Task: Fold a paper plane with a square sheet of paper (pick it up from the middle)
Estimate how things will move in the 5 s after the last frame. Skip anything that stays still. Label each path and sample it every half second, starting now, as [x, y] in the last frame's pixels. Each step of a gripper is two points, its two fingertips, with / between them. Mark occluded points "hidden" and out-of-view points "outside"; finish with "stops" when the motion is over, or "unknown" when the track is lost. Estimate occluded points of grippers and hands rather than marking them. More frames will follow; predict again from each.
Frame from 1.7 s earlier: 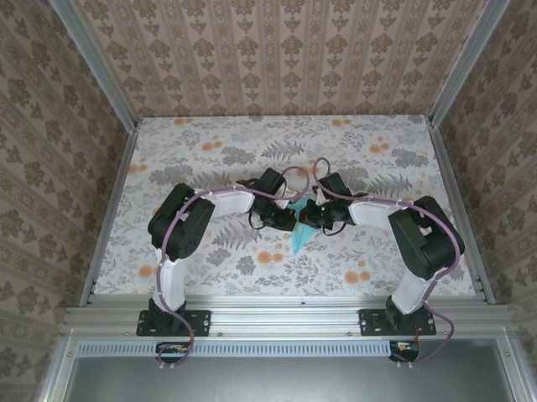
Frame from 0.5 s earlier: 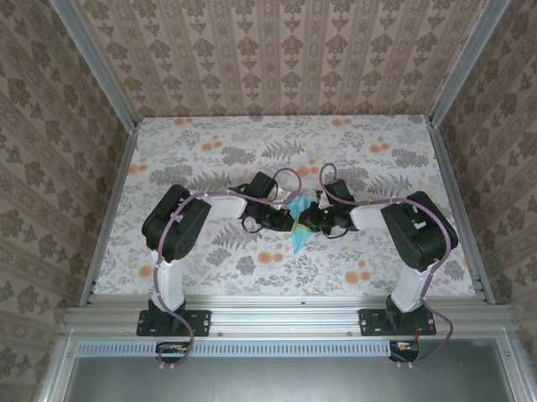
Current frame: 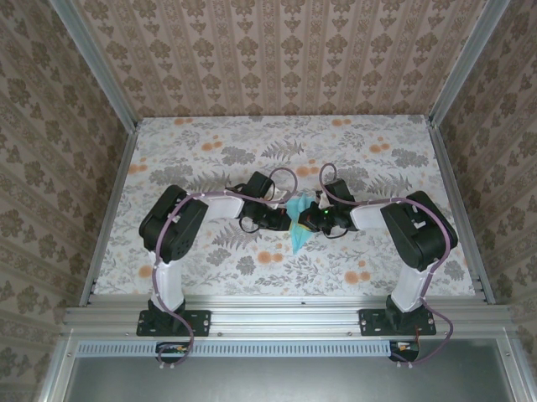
robot's left gripper: [288, 228]/[289, 228] [287, 228]/[287, 228] [288, 228]/[288, 228] [288, 229]/[288, 229] [288, 229]/[288, 229] [288, 229]/[288, 229] [288, 229]/[288, 229] [288, 229]/[288, 229] [288, 229]/[288, 229] [280, 227]/[284, 227] [276, 213]/[283, 212]

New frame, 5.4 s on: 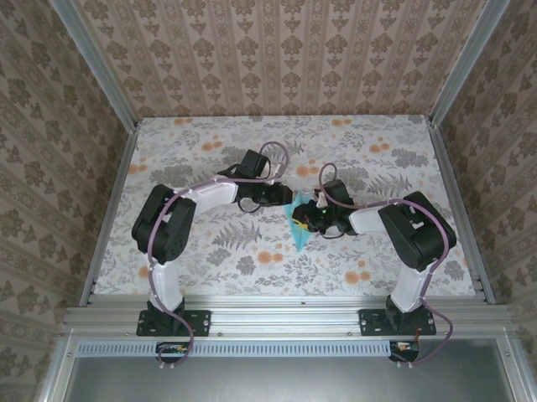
robot's left gripper: [286, 202]/[292, 201] [295, 207]/[298, 206] [290, 215]/[292, 215] [289, 216]/[292, 217] [290, 218]/[292, 218] [290, 222]/[291, 222] stops
robot's right gripper: [292, 218]/[296, 222] [293, 219]/[296, 222] [295, 221]/[296, 222] [296, 222]/[296, 222] [296, 222]/[296, 223] [295, 222]/[296, 223] [297, 223]/[297, 224] [295, 231]/[296, 232] [292, 235]/[293, 235] [289, 235]/[290, 236] [289, 240]/[291, 241]

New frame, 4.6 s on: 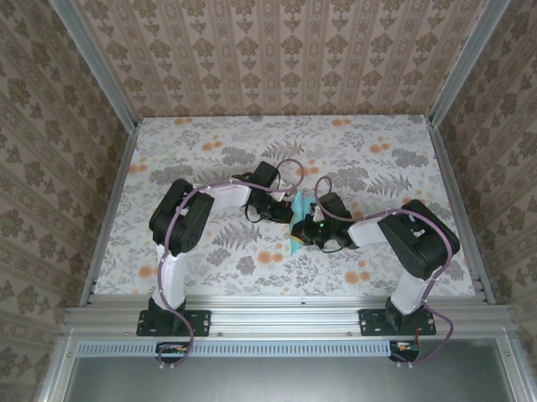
robot's right gripper: [289, 235]/[290, 236] [289, 242]/[291, 243] [287, 243]/[289, 244] [285, 242]/[286, 244] [283, 242]/[285, 244] [280, 243]/[283, 245] [288, 241]/[291, 243] [292, 251]/[293, 252] [289, 248]/[290, 249] [287, 247]/[289, 248] [284, 245]/[286, 246]

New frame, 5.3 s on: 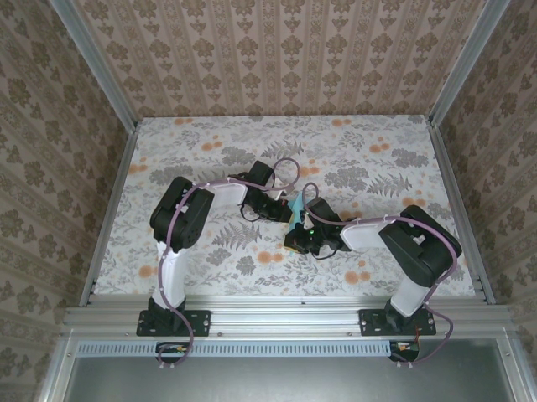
robot's right gripper: [284, 246]/[285, 247] [282, 246]/[284, 247] [283, 234]/[286, 236] [291, 245]/[292, 246] [285, 247]/[286, 248] [284, 248]/[286, 249] [285, 249]/[287, 249] [288, 247]/[291, 249] [299, 220]/[300, 221] stops

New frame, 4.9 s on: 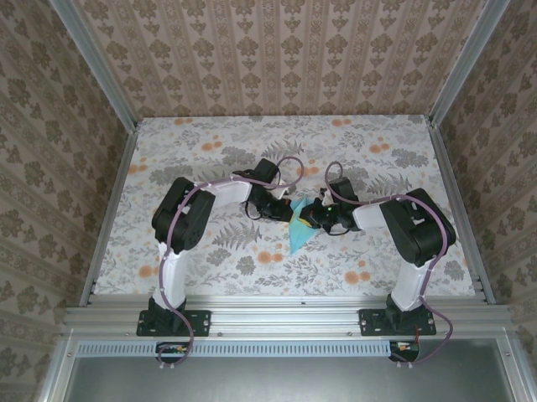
robot's left gripper: [290, 221]/[290, 221] [292, 210]/[294, 210] [296, 239]/[296, 239] [294, 240]/[294, 240] [293, 241]/[293, 241] [293, 241]/[293, 241] [293, 242]/[293, 242] [294, 241]/[294, 242] [292, 243]/[293, 243] [286, 236]/[289, 237] [282, 231]/[285, 231]
robot's right gripper: [299, 218]/[300, 218] [299, 218]/[300, 219] [299, 218]/[300, 219] [298, 217]/[300, 219] [302, 210]/[304, 211] [308, 204]/[309, 205] [317, 193]/[319, 194] [320, 190]/[324, 194] [306, 208]/[313, 213] [302, 207]/[308, 212] [293, 211]/[299, 215]

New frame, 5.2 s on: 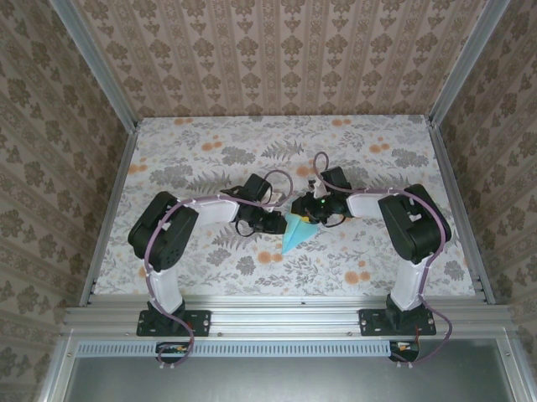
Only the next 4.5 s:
light blue folded paper: [299, 225] [294, 214] [289, 197] [285, 183] [285, 178] [286, 175] [287, 180] [289, 193] [290, 206] [290, 214]
robot's left gripper: [281, 231]/[284, 231] [272, 221]/[283, 222] [260, 216]/[275, 212] [265, 210]/[275, 200] [272, 201]/[274, 198] [273, 199]/[273, 199] [273, 199]/[273, 199] [254, 195]/[254, 195] [260, 208]/[260, 208] [281, 236]/[282, 238]
robot's right gripper: [290, 212]/[295, 216] [289, 216]/[289, 216] [284, 190]/[284, 190] [281, 174]/[282, 174] [282, 168]/[282, 168] [284, 166]/[284, 166] [287, 165]/[289, 172] [314, 171]/[320, 180] [334, 178]/[340, 189] [337, 184]/[342, 194]

